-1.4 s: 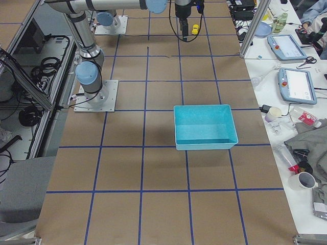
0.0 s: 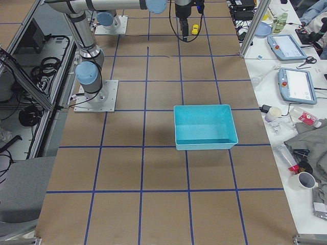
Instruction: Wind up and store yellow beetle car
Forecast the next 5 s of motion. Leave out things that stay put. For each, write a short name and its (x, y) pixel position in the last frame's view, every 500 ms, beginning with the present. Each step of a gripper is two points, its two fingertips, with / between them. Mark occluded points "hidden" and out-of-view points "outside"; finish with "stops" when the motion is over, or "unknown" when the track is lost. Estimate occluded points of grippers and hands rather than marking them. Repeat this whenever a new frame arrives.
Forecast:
robot's left gripper: outside outside outside outside outside outside outside/(188, 0) outside/(194, 2) (184, 7)/(195, 8) (186, 11)/(197, 12) (187, 16)/(197, 16)

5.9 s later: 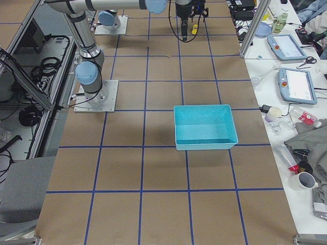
robot's left gripper: (193, 24)/(204, 23) (193, 26)/(203, 26) (191, 29)/(201, 29) (192, 30)/(199, 31) (194, 29)/(199, 29) (195, 34)/(200, 34) (194, 36)/(199, 36) (193, 37)/(198, 37) (193, 35)/(198, 35) (193, 31)/(198, 31) (192, 28)/(197, 28)

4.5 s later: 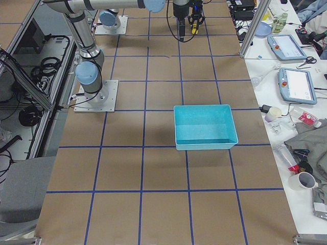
yellow beetle car: (195, 30) (194, 26) (193, 22) (193, 20) (194, 28) (196, 56) (199, 85) (199, 93) (198, 96) (197, 99) (197, 100)
robot's left gripper: (193, 31)/(198, 31) (192, 27)/(197, 27) (191, 24)/(196, 24) (191, 21)/(196, 21) (191, 19)/(197, 19) (191, 15)/(200, 14) outside/(199, 4) outside outside outside outside
robot's right gripper: (181, 31)/(182, 41) (181, 31)/(182, 41) (181, 31)/(182, 41) (181, 31)/(182, 41) (181, 31)/(182, 41) (181, 31)/(182, 41) (181, 31)/(182, 41) (181, 31)/(181, 41) (180, 32)/(181, 42) (179, 46)/(184, 56) (186, 65)/(196, 74)

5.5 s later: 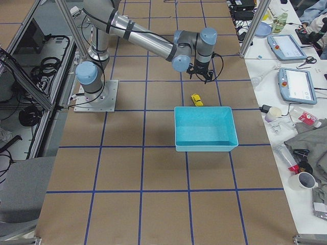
yellow beetle car: (197, 100) (197, 100) (197, 100) (197, 100) (198, 100) (199, 98) (201, 95) (204, 100) (205, 106) (204, 114) (203, 121)
robot's right gripper: (191, 78)/(205, 83) (191, 89)/(205, 88) (191, 95)/(203, 92) (191, 100)/(204, 97) (191, 101)/(203, 98) (193, 101)/(200, 100) (196, 94)/(203, 93) (199, 97)/(206, 95) (201, 106)/(208, 103) (201, 115)/(207, 111) (198, 126)/(201, 120)

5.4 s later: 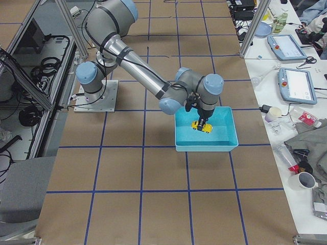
robot's right gripper: (200, 130)/(202, 124) (201, 130)/(203, 124) (202, 129)/(203, 123) (200, 132)/(201, 125) (198, 132)/(200, 124) (199, 133)/(203, 120) (197, 115)/(208, 108) (189, 77)/(204, 76) (184, 44)/(197, 48) (178, 26)/(187, 35) (172, 21)/(177, 31)

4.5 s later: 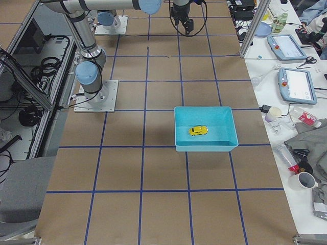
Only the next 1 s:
robot's right gripper: (177, 25)/(186, 35) (173, 21)/(177, 31) (177, 23)/(180, 33)

